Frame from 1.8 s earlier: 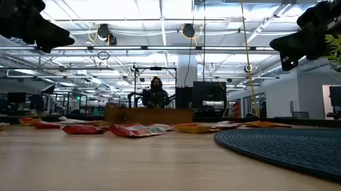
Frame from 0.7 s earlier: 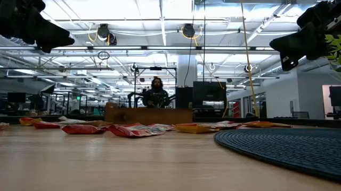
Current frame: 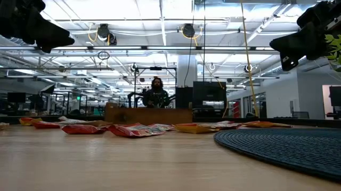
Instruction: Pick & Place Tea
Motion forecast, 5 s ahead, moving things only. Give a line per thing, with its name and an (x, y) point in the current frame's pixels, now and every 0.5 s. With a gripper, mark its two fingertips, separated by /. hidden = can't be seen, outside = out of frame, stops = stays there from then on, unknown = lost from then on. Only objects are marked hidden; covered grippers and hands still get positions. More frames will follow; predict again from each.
robot's right gripper: (271, 52)/(271, 52) (271, 52)/(271, 52) (271, 52)/(271, 52) (271, 52)/(271, 52) (271, 52)/(271, 52) (271, 49)/(271, 49) (271, 48)/(271, 48) (269, 44)/(269, 44) (247, 59)/(252, 60) (241, 82)/(249, 82) (247, 97)/(257, 97)

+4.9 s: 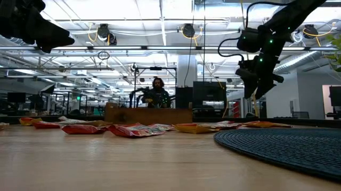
yellow and red tea packet: (256, 124) (255, 124) (255, 124) (254, 124) (253, 124) (241, 117) (214, 93) (194, 87) (184, 98) (176, 106) hidden
robot's right gripper: (246, 95)/(255, 95) (254, 108)/(265, 110) (250, 119)/(261, 121) (249, 119)/(259, 120) (253, 119)/(255, 120) (246, 112)/(246, 112) (219, 81)/(219, 81) (187, 72)/(187, 72) (183, 92)/(183, 92) (182, 91)/(183, 91) (180, 82)/(183, 82)

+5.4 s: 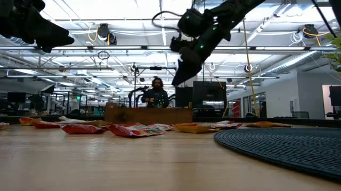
wooden tea box: (149, 116) (149, 116) (149, 116) (152, 116) (155, 116) (156, 116) stops
robot's right gripper: (174, 86)/(175, 86) (175, 112)/(175, 112) (179, 108)/(179, 108) (183, 116)/(183, 116) (189, 126)/(189, 126) (185, 119)/(185, 119) (179, 113)/(179, 113) (187, 87)/(187, 87) (238, 98)/(236, 95) (260, 113)/(256, 108) (267, 124)/(262, 118)

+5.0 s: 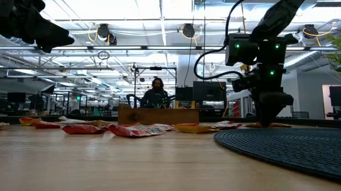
yellow tea packet: (264, 125) (262, 125) (246, 114) (197, 82) (186, 104) (187, 109) hidden hidden hidden hidden hidden
robot's right gripper: (267, 124)/(262, 118) (265, 123)/(264, 122) (243, 111)/(243, 111) (195, 80)/(195, 80) (187, 103)/(187, 103) (185, 101)/(186, 96) (175, 82)/(175, 81) (184, 109)/(184, 109) (182, 101)/(182, 101) (191, 114)/(191, 114) (197, 120)/(197, 120)

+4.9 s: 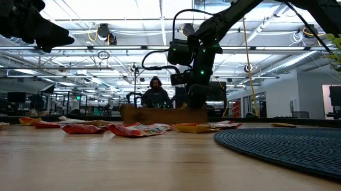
robot's right gripper: (195, 118)/(195, 118) (198, 120)/(198, 120) (192, 114)/(192, 114) (189, 107)/(189, 107) (187, 91)/(187, 91) (185, 68)/(183, 69) (201, 117)/(193, 102) (209, 132)/(200, 120) (202, 132)/(200, 129) (202, 128)/(202, 128) (186, 103)/(185, 102)

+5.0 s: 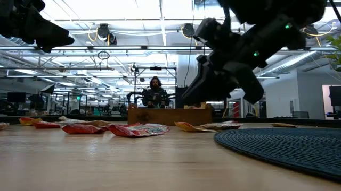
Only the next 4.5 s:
yellow tea packet: (194, 127) (194, 127) (188, 127) (186, 127) (189, 117) (192, 105) (194, 96) (194, 101) (194, 106) hidden
robot's right gripper: (186, 103)/(185, 102) (191, 120)/(188, 117) (194, 138)/(189, 134) (194, 142)/(192, 140) (189, 97)/(189, 95) (189, 90)/(189, 89) (191, 95)/(191, 93) (192, 98)/(193, 92) (186, 102)/(187, 97) (180, 79)/(181, 77)

